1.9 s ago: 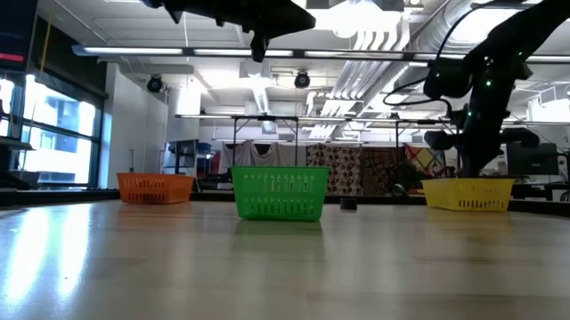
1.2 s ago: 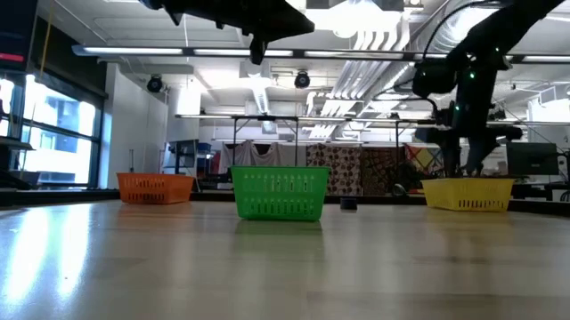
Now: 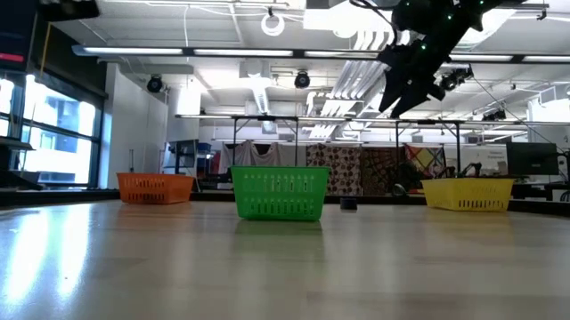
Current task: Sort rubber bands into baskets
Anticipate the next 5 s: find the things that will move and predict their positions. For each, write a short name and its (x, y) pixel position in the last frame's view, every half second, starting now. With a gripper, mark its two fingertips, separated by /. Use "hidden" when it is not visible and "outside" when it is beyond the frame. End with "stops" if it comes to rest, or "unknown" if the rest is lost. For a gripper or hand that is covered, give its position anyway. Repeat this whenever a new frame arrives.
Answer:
green rubber band: hidden hidden hidden hidden hidden hidden hidden hidden hidden (181, 126) (253, 128)
robot's left gripper: outside outside outside outside outside outside outside outside outside (80, 96)/(80, 96) (280, 101)/(280, 101)
robot's right gripper: (381, 113)/(392, 118) (376, 109)/(385, 114) (377, 108)/(383, 114) (378, 109)/(385, 115) (378, 109)/(384, 115) (379, 109)/(384, 115) (380, 110)/(385, 116) (380, 110)/(385, 116) (380, 110)/(385, 116) (381, 110)/(387, 115) (387, 93)/(390, 96)

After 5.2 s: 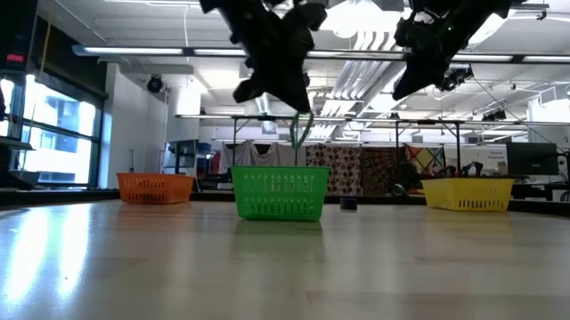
robot's left gripper: (305, 111)/(305, 111) (310, 159)/(310, 159) (305, 183)/(306, 182) (312, 134)/(324, 129) (335, 120)/(354, 112) (337, 157)/(363, 150) (333, 181)/(358, 175) (331, 193)/(356, 188) (345, 193)/(353, 191) (354, 168)/(357, 167) (349, 185)/(360, 185)
robot's right gripper: (393, 99)/(394, 100) (398, 95)/(398, 96) (398, 95)/(398, 95) (402, 93)/(402, 93) (418, 63)/(418, 63) (431, 67)/(431, 67) stops

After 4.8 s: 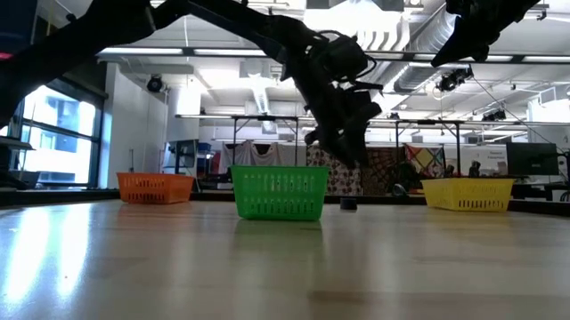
wide black rubber band: (348, 204) (350, 203) (351, 203) (356, 189) (361, 143) (354, 94) (356, 93) (384, 91) (364, 86) (282, 73) (205, 106)
robot's left gripper: (353, 167)/(364, 166) (346, 190)/(355, 192) (351, 195)/(360, 196) (352, 206)/(356, 207) (368, 150)/(368, 150) (359, 95)/(359, 95) (355, 94)/(355, 94) (397, 96)/(397, 96) (380, 85)/(380, 85) (292, 67)/(292, 67) (215, 108)/(215, 108)
robot's right gripper: (432, 66)/(432, 66) (432, 66)/(432, 66) (432, 66)/(432, 66) (433, 66)/(433, 66) (433, 66)/(433, 66) (427, 58)/(427, 58) (425, 55)/(425, 55) (424, 52)/(424, 52) (424, 45)/(424, 45) (387, 24)/(387, 24) (349, 27)/(349, 27)

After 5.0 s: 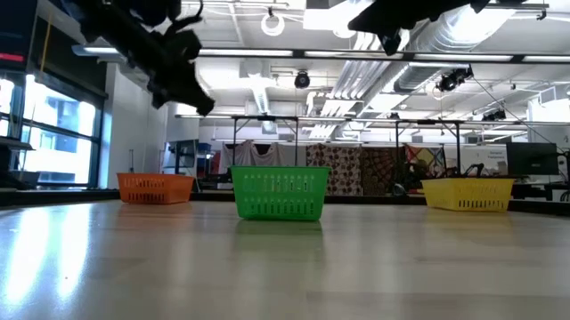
wide black rubber band: (205, 106) (174, 146) (155, 171) hidden hidden hidden hidden hidden hidden hidden hidden
robot's left gripper: (215, 108)/(215, 108) (171, 146)/(171, 146) (161, 179)/(161, 179) (164, 173)/(169, 172) (181, 131)/(185, 129) (206, 67)/(206, 66) (193, 45)/(193, 45) (188, 48)/(188, 48) (180, 57)/(180, 57) (162, 74)/(162, 74) (155, 93)/(155, 93)
robot's right gripper: (349, 27)/(349, 27) (334, 33)/(334, 33) (333, 38)/(333, 38) (333, 39)/(333, 39) (337, 51)/(337, 51) (336, 44)/(336, 44) (339, 49)/(339, 49) (342, 64)/(342, 64) (396, 70)/(396, 70) (427, 101)/(427, 101) (435, 99)/(435, 99)

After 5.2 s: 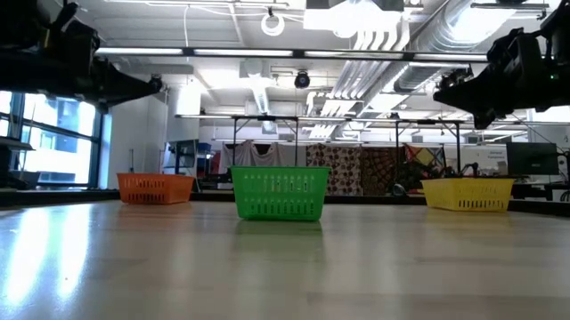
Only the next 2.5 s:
robot's left gripper: (156, 90)/(156, 90) (159, 102)/(159, 102) stops

